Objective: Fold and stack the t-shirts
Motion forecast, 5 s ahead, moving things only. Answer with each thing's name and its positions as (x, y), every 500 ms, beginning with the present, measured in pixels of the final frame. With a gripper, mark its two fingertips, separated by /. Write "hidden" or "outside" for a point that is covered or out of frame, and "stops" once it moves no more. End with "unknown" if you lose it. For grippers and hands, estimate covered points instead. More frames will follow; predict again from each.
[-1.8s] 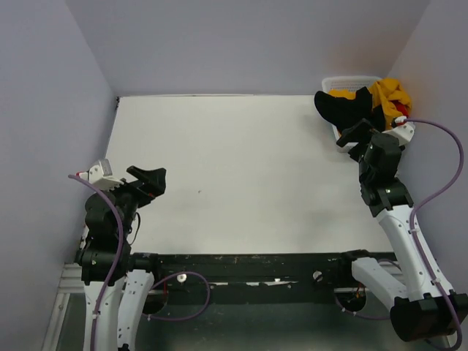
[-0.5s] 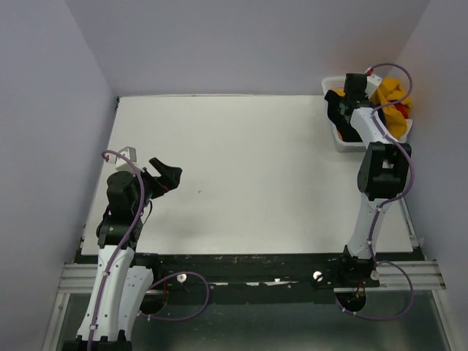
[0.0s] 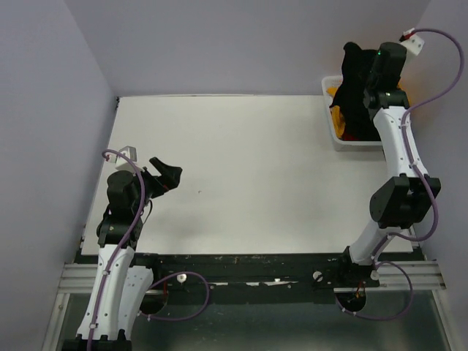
black t-shirt: (361, 93) (357, 59) (261, 113) (248, 161) (265, 178) (265, 178) (264, 178) (249, 177) (238, 165) (238, 159) (239, 166)
robot's left gripper: (158, 176)/(180, 168) (160, 176)/(181, 168) (168, 182)/(186, 174) (167, 192)/(184, 181) (189, 202)/(209, 191) (202, 185)/(203, 184) (198, 181)/(199, 180) (195, 180)/(195, 180) (159, 144)/(160, 144) (73, 173)/(74, 172) (88, 164)/(88, 163)
robot's right gripper: (370, 66)/(371, 67) (352, 12)/(354, 13) (231, 84)/(232, 84) (277, 146)/(301, 153) (290, 155)/(316, 158) (269, 168)/(293, 163) (257, 174)/(278, 164) (280, 162)/(282, 161) (326, 123)/(327, 123) (405, 113)/(405, 113) (387, 110)/(387, 110)

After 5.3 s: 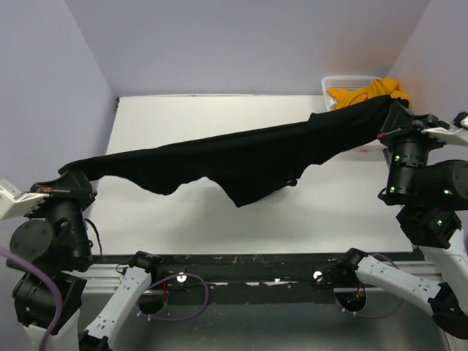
black t-shirt: (241, 155) (229, 173) (226, 190) (241, 187) (242, 187) (243, 186) (237, 184) (231, 184) (225, 184) (224, 183) (222, 180)
robot's left gripper: (74, 164)/(75, 163) (75, 122)/(76, 121) (130, 139)/(153, 125) (171, 161)/(194, 151) (192, 180)/(215, 173) (198, 191)/(219, 183) (188, 174)/(207, 162) (187, 172)/(209, 162) (254, 229)/(275, 244) (257, 237)/(267, 243) (228, 221)/(228, 221)
robot's right gripper: (400, 101)/(401, 101) (395, 79)/(395, 79) (308, 120)/(333, 124) (291, 135)/(316, 140) (259, 193)/(282, 194) (257, 189)/(280, 191) (217, 189)/(238, 189) (246, 161)/(270, 163) (262, 155)/(285, 158) (269, 158)/(292, 162) (263, 161)/(285, 163)

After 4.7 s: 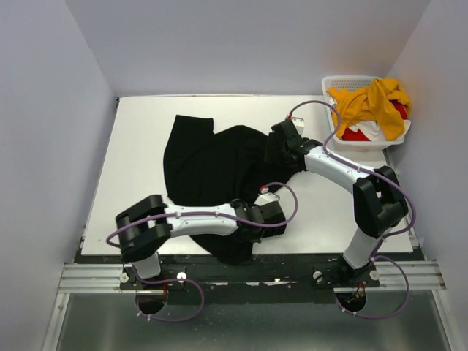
black t-shirt: (223, 182) (221, 179) (225, 180) (230, 179) (233, 178) (234, 178) (235, 178) (236, 178) (239, 173) (240, 147) (240, 150)
robot's left gripper: (252, 234)/(252, 234) (222, 229)/(223, 229) (221, 228)/(221, 228) (216, 229)/(217, 230) (214, 229)/(215, 229) (214, 229)/(214, 229) (214, 229)/(214, 229) (213, 229)/(214, 229) (212, 227)/(213, 227) (181, 146)/(182, 146) (142, 123)/(143, 123)
robot's right gripper: (269, 158)/(292, 161) (258, 163)/(280, 165) (270, 164)/(291, 166) (285, 162)/(307, 165) (295, 160)/(310, 163) (295, 162)/(301, 163) (290, 162)/(297, 164) (293, 165)/(298, 166) (298, 165)/(298, 165) (321, 103)/(321, 104) (333, 82)/(334, 83)

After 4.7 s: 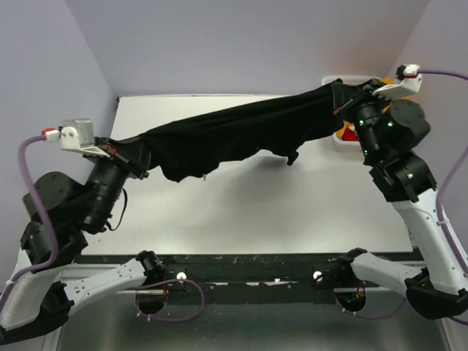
black t-shirt: (240, 132) (241, 163) (241, 194) (241, 200) (243, 198) (241, 193) (235, 183) (223, 120) (223, 137) (211, 119) (216, 131)
robot's left gripper: (151, 132)/(152, 132) (160, 117)/(161, 117) (179, 172)/(180, 172) (183, 175)/(184, 174) (183, 173)/(184, 173) (184, 174)/(184, 174) (167, 146)/(168, 146) (100, 88)/(101, 88) (102, 73)/(102, 73) (124, 41)/(124, 41) (146, 142)/(147, 142)
robot's right gripper: (337, 83)/(337, 83) (305, 96)/(305, 97) (269, 152)/(293, 155) (286, 173)/(309, 178) (293, 161)/(312, 164) (290, 153)/(297, 153) (310, 125)/(311, 125) (353, 70)/(353, 70) (335, 66)/(336, 65) (316, 57)/(317, 57) (310, 122)/(313, 121)

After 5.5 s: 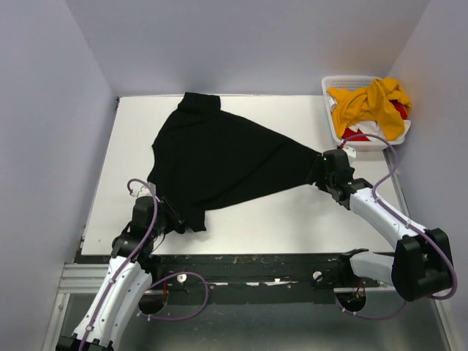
black t-shirt: (219, 158) (222, 165) (222, 165) (221, 165) (221, 165) (220, 167) (226, 180) (230, 181) (234, 170) (236, 162) (236, 162)
robot's left gripper: (179, 217)/(185, 213) (161, 202)/(181, 189) (184, 193)/(205, 182) (183, 194)/(203, 182) (183, 195)/(203, 183) (187, 197)/(206, 184) (188, 194)/(207, 181) (193, 191)/(212, 179) (206, 177)/(224, 165) (204, 144)/(223, 134) (187, 211)/(211, 202)
robot's right gripper: (311, 177)/(331, 185) (290, 155)/(312, 160) (273, 151)/(289, 149) (269, 153)/(280, 151) (273, 158)/(275, 158) (292, 189)/(292, 189) (320, 212)/(331, 222) (299, 188)/(319, 202) (289, 161)/(307, 175) (293, 147)/(312, 158) (312, 159)/(331, 174)

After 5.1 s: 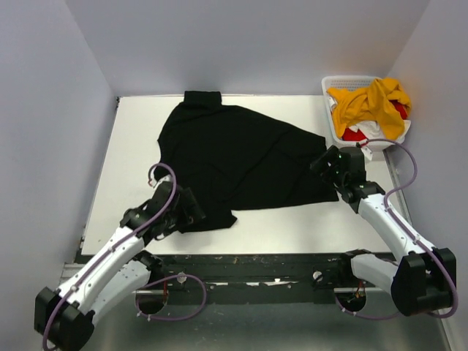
black t-shirt: (236, 162) (236, 161) (236, 160) (237, 157) (238, 156) (237, 157) (235, 157) (236, 153) (245, 143) (248, 172) (252, 202)
robot's left gripper: (180, 225)/(203, 214) (188, 230)/(201, 221) (200, 211)/(201, 211) (203, 194)/(203, 194) (208, 189)/(208, 189) (200, 197)/(201, 197) (194, 197)/(194, 197) (186, 178)/(187, 178) (124, 140)/(124, 139) (38, 179)/(38, 180) (120, 103)/(121, 102)
robot's right gripper: (313, 164)/(331, 179) (315, 171)/(334, 187) (319, 174)/(338, 190) (322, 182)/(343, 198) (328, 187)/(347, 205) (327, 198)/(342, 211) (326, 188)/(330, 192) (332, 163)/(332, 163) (385, 103)/(385, 103) (461, 112)/(461, 112) (395, 107)/(396, 107)

